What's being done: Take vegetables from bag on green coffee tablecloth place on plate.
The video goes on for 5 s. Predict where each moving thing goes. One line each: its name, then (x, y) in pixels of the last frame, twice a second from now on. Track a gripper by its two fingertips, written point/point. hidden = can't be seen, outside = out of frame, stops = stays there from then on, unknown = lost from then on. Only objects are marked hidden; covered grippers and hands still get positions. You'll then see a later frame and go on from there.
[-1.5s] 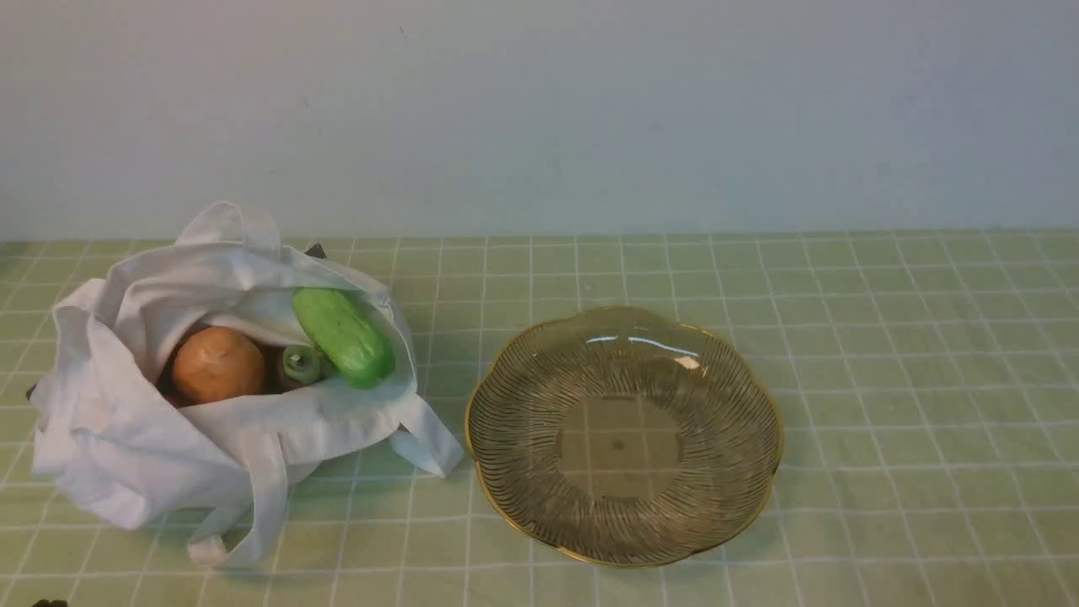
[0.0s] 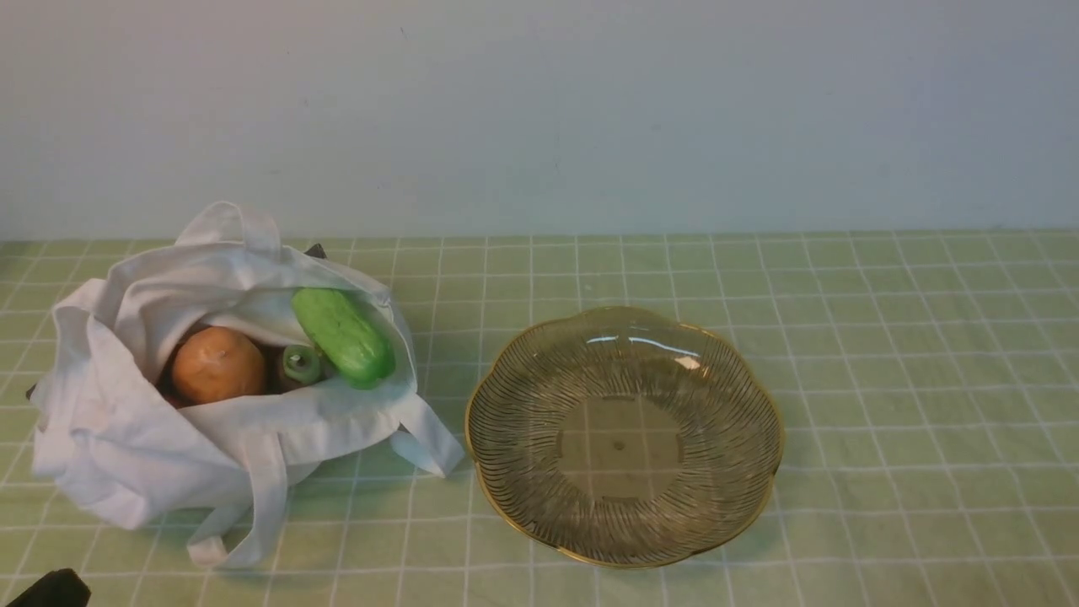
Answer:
green cucumber: (344, 336) (344, 336) (344, 336) (344, 336) (344, 336) (345, 338) (347, 347) (343, 350) (351, 347) (357, 355) (366, 371)
purple eggplant with green stem: (290, 366) (290, 366) (290, 366) (290, 366) (290, 366) (290, 367) (289, 372) (287, 375) (292, 378) (296, 387) (303, 407)
robot's left gripper: (71, 590)/(71, 590) (19, 523)/(19, 523) outside (108, 359)/(108, 359) (322, 366)/(323, 366) (309, 312)/(366, 318) (308, 346)/(392, 344) (342, 351)/(345, 351) (313, 329)/(314, 329) (313, 335)/(375, 317) (318, 376)/(386, 357)

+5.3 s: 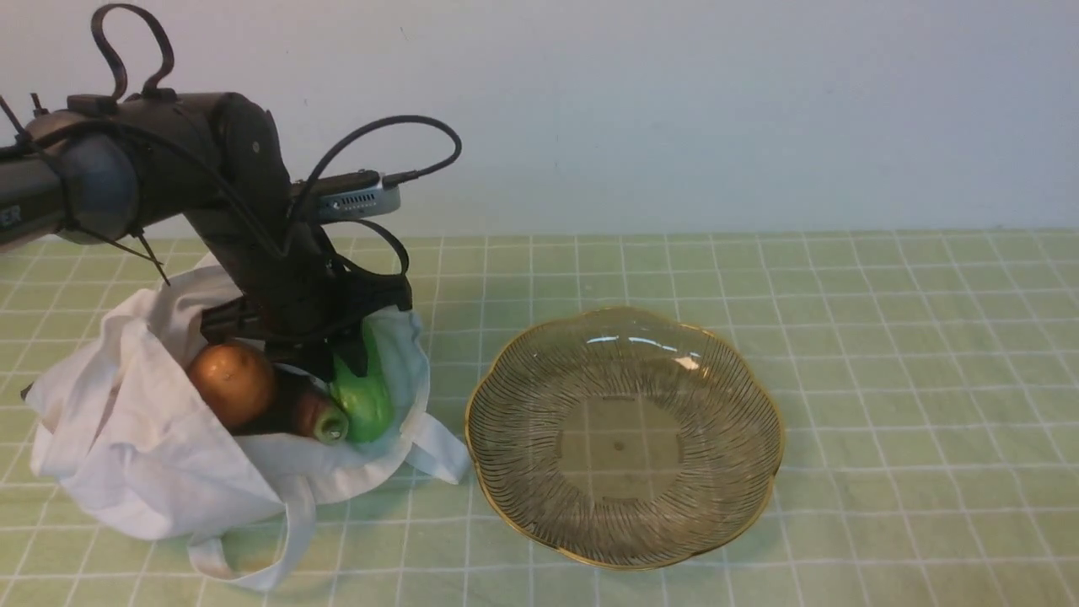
green cucumber: (357, 376) (395, 370) (433, 364) (558, 412) (622, 440) stops
robot's left gripper: (336, 372)/(358, 368) (334, 353)/(356, 352) (388, 356)/(409, 356) (586, 401)/(607, 406) (572, 416)/(630, 427) (350, 176)/(351, 176) outside outside outside outside outside

